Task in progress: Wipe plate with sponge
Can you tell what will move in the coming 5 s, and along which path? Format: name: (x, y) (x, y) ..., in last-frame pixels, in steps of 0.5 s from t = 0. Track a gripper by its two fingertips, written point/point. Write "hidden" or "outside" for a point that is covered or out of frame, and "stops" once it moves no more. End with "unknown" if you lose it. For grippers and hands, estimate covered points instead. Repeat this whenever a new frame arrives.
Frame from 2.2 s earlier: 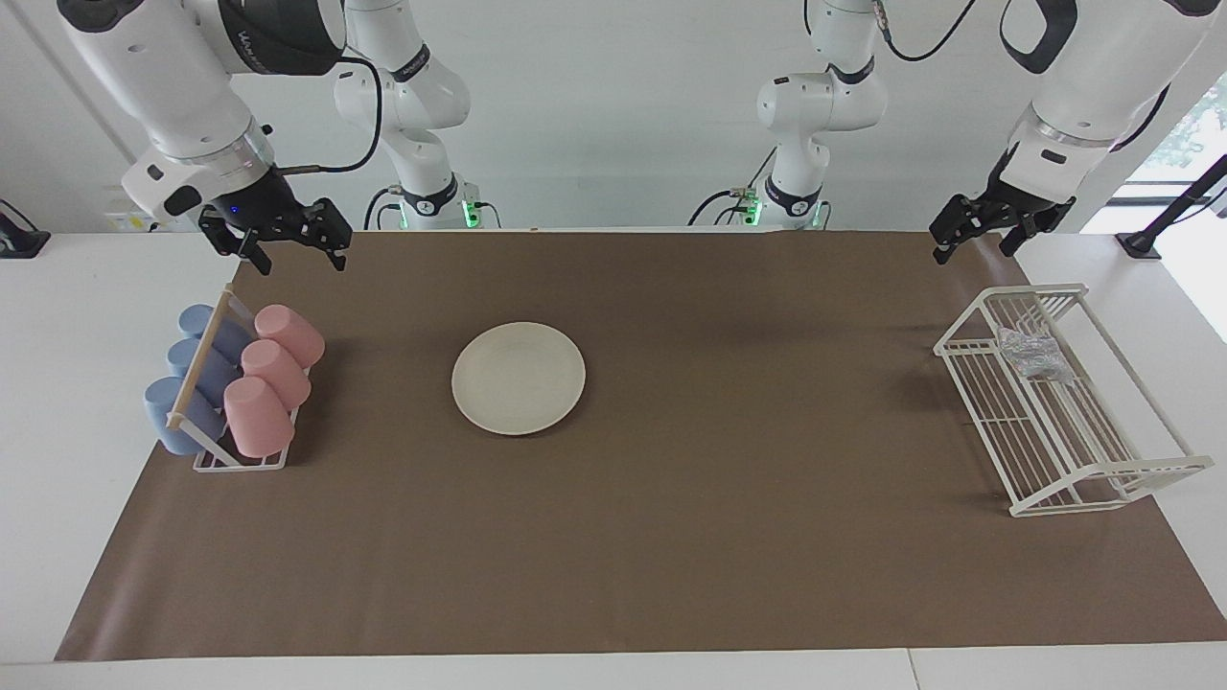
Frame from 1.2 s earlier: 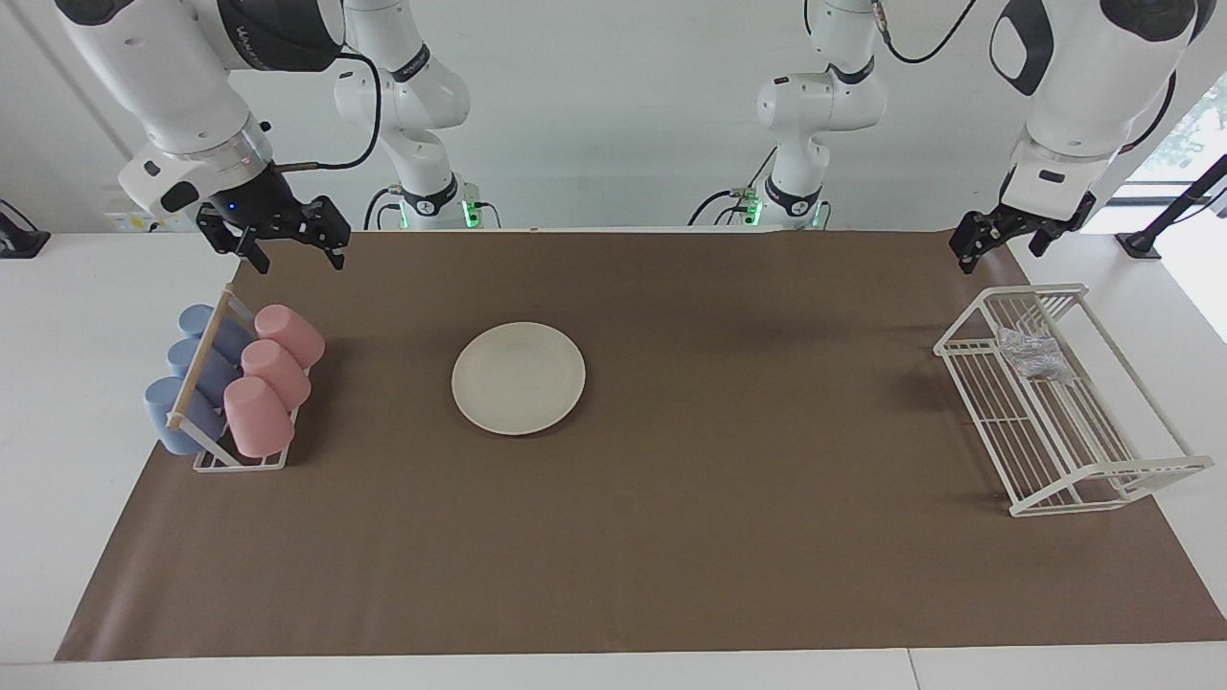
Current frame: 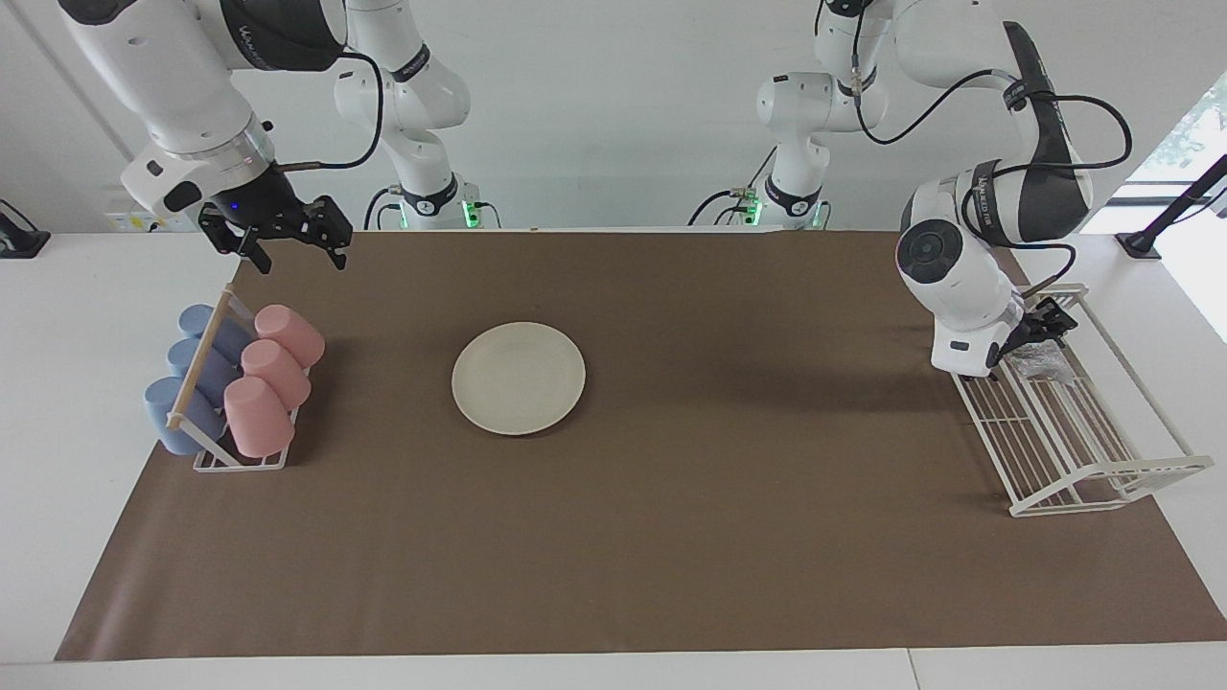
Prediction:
silver mesh sponge: (1033, 357) (1036, 361) (1015, 333) (994, 305) (969, 279) (898, 260) (813, 244) (730, 234) (681, 233) (667, 234) (665, 234)
robot's left gripper: (996, 375)/(1058, 344) (1015, 373)/(1048, 356) (1033, 366)/(1037, 364) (1046, 338)/(1049, 335) (976, 286)/(979, 284) (919, 256)/(920, 256) (831, 242)/(831, 243) (746, 237)/(746, 239) (695, 232)/(695, 233) (678, 232)/(678, 233) (680, 231)/(680, 233)
robot's right gripper: (270, 269)/(339, 265) (270, 269)/(339, 265) (270, 269)/(339, 265) (270, 269)/(339, 266) (270, 270)/(338, 269) (313, 250)/(372, 268) (428, 220)/(465, 258) (510, 191)/(529, 237) (581, 184)/(587, 229) (634, 186)/(636, 230) (657, 201)/(663, 242)

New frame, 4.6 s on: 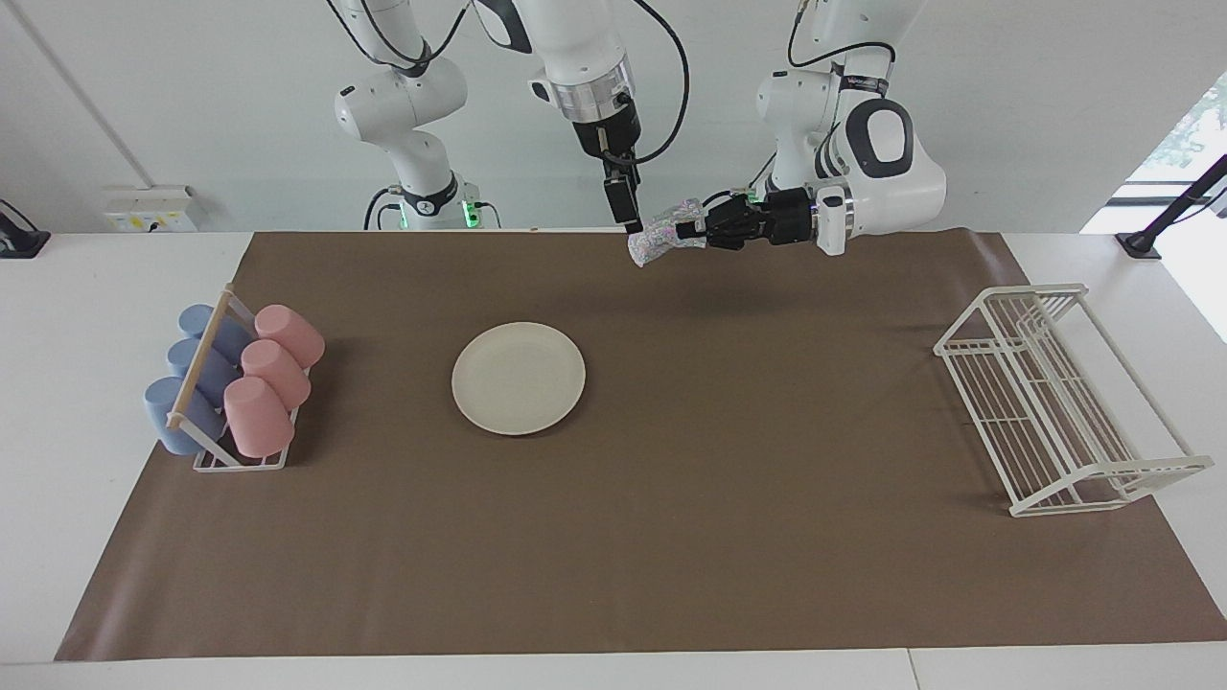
silver mesh sponge: (665, 234) (665, 234) (667, 234) (669, 234) (671, 235) (671, 235) (671, 234) (629, 270) (576, 331) (546, 366) (541, 370)
robot's left gripper: (679, 231)/(679, 233) (680, 231)/(680, 233) (681, 231)/(681, 233) (683, 232)/(683, 233) (684, 233)/(684, 234) (682, 229)/(682, 231) (688, 218)/(687, 235) (707, 230)/(711, 254) (772, 261)/(788, 278) (798, 272)/(829, 285) (808, 278)/(842, 290)
robot's right gripper: (635, 188)/(636, 233) (656, 202)/(662, 242) (649, 202)/(658, 240) (655, 207)/(665, 244) (661, 219)/(672, 244) (666, 234)/(668, 238) (667, 234)/(669, 237) (608, 281)/(610, 284) (567, 346)/(569, 349) (529, 365)/(532, 369) (532, 373)/(534, 376)

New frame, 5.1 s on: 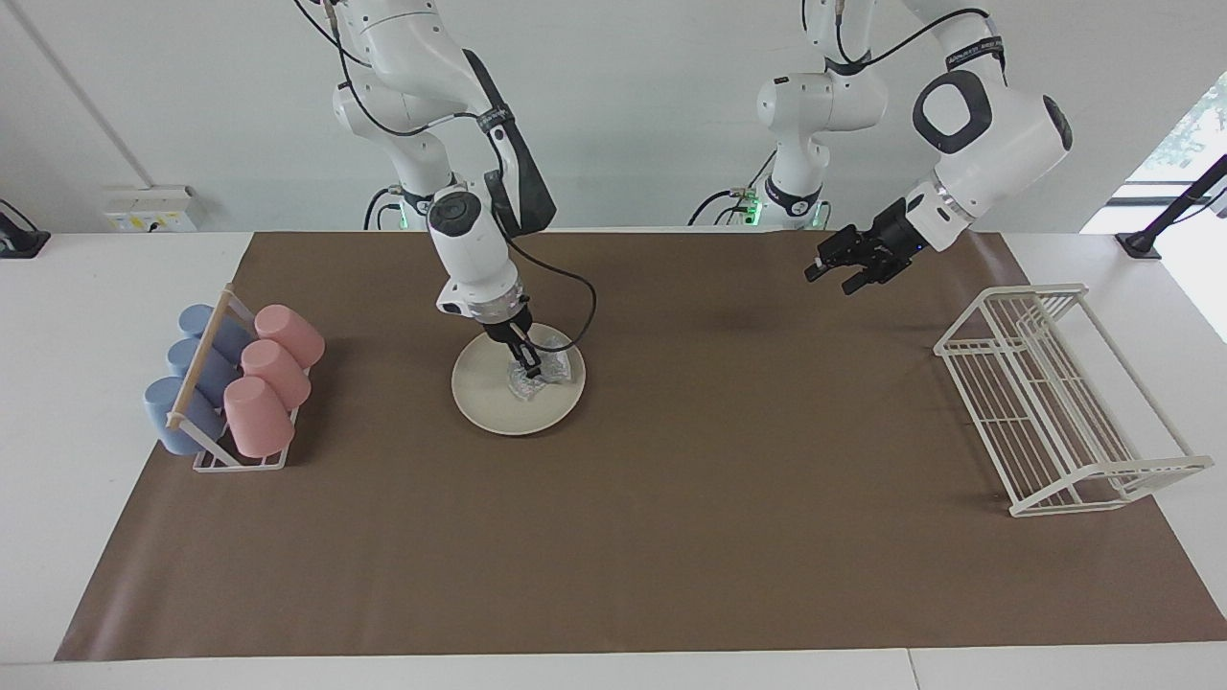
silver mesh sponge: (541, 370) (498, 384) (538, 368) (527, 373) (535, 371) (550, 363) (563, 359) (601, 316) (622, 254) (623, 235) (625, 234)
robot's left gripper: (811, 278)/(845, 291) (822, 283)/(856, 295) (824, 284)/(858, 293) (821, 285)/(854, 291) (826, 290)/(857, 293) (826, 291)/(857, 293) (826, 291)/(857, 293) (814, 287)/(840, 291) (773, 257)/(782, 272) (720, 217)/(727, 243) (659, 198)/(673, 227)
robot's right gripper: (528, 374)/(531, 377) (487, 388)/(490, 391) (542, 368)/(544, 371) (525, 375)/(528, 378) (514, 379)/(517, 382) (548, 365)/(549, 368) (575, 357)/(577, 361) (599, 326)/(601, 330) (613, 249)/(614, 253) (618, 235)/(619, 240) (618, 236)/(619, 240)

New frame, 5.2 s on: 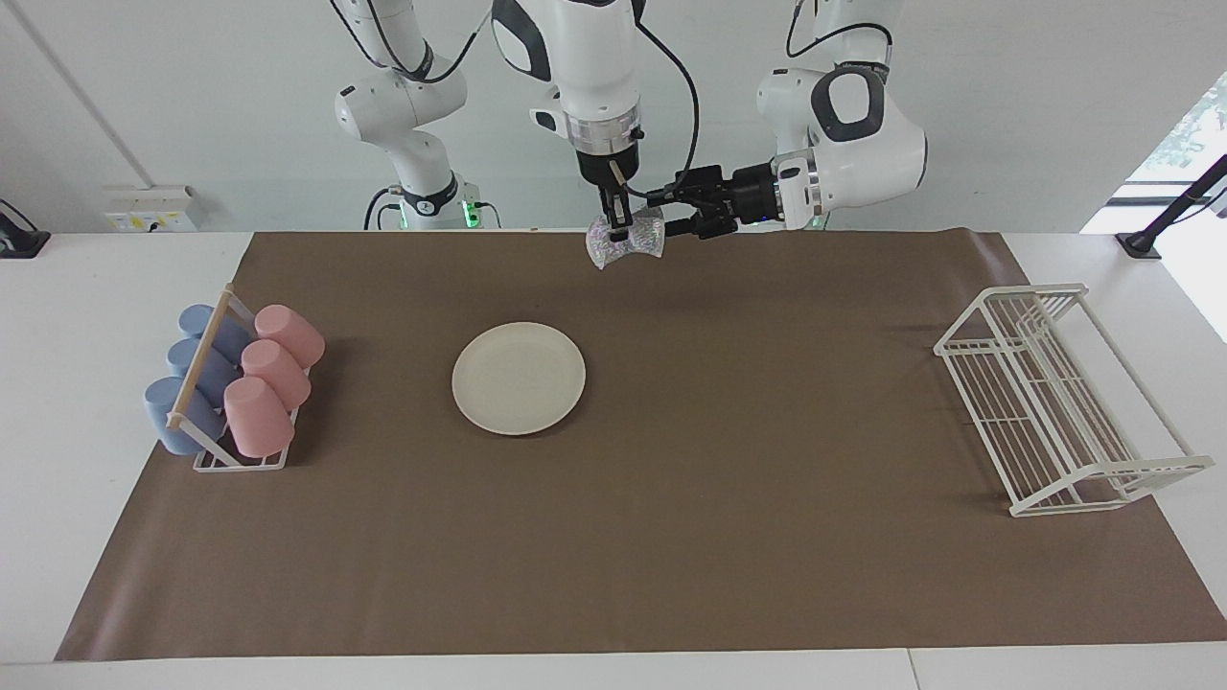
silver mesh sponge: (625, 234) (625, 234) (625, 236) (625, 236) (630, 244) (644, 255) (768, 293) (902, 287) (1006, 274) (1083, 283) (1098, 317)
robot's left gripper: (645, 199)/(661, 228) (635, 209)/(642, 222) (637, 214)/(638, 216) (638, 215)/(638, 217) (639, 217)/(640, 219) (676, 244)/(677, 245) (785, 273)/(787, 274) (909, 270)/(912, 269) (1002, 253)/(1007, 251) (1073, 253)/(1078, 251) (1078, 318)/(1083, 315)
robot's right gripper: (618, 236)/(619, 240) (618, 236)/(619, 240) (618, 235)/(620, 240) (618, 233)/(621, 242) (593, 212)/(615, 250) (499, 230)/(546, 260) (377, 277)/(438, 284) (329, 289)/(396, 286) (304, 288)/(370, 284) (278, 287)/(347, 282) (268, 284)/(339, 280)

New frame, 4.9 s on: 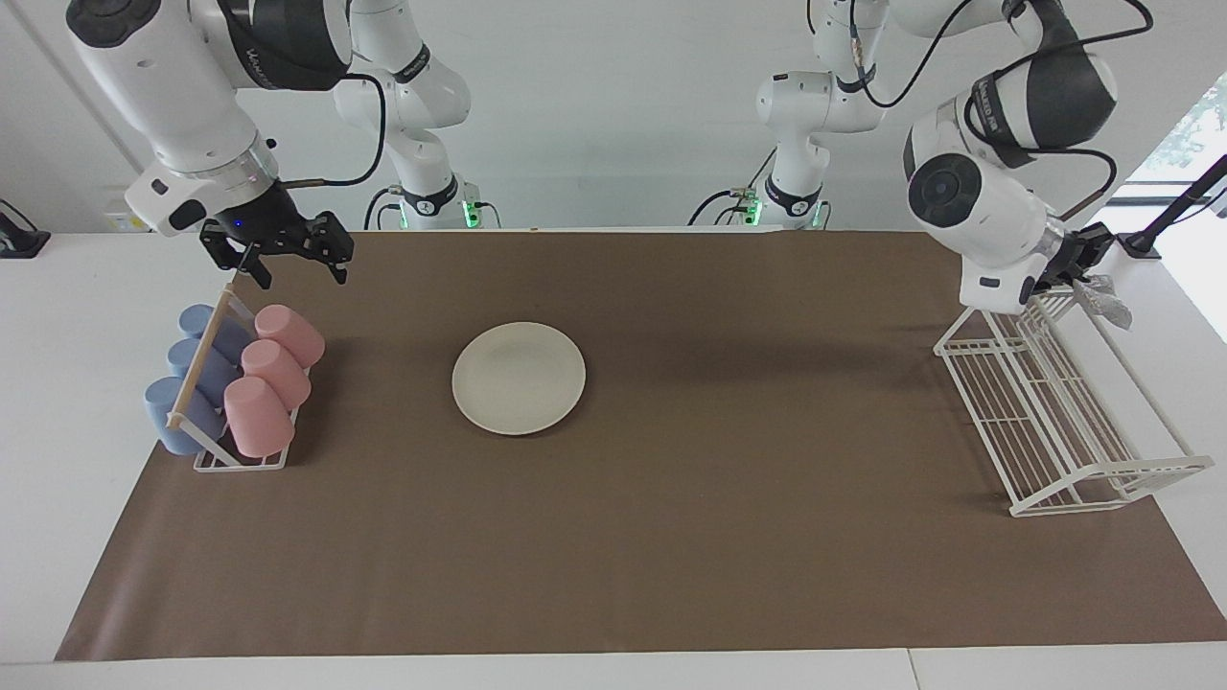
silver mesh sponge: (1102, 301) (1085, 363) (1055, 385) stops
robot's left gripper: (1080, 302)/(1084, 300) (1054, 357)/(1058, 355) (1032, 370)/(1035, 368) (1032, 368)/(1035, 366) (1022, 376)/(1046, 362) (1001, 383)/(1056, 351) (992, 357)/(1054, 322) (986, 296)/(1042, 266) (922, 257)/(974, 243) (924, 283)/(977, 273) (940, 252)/(1001, 240)

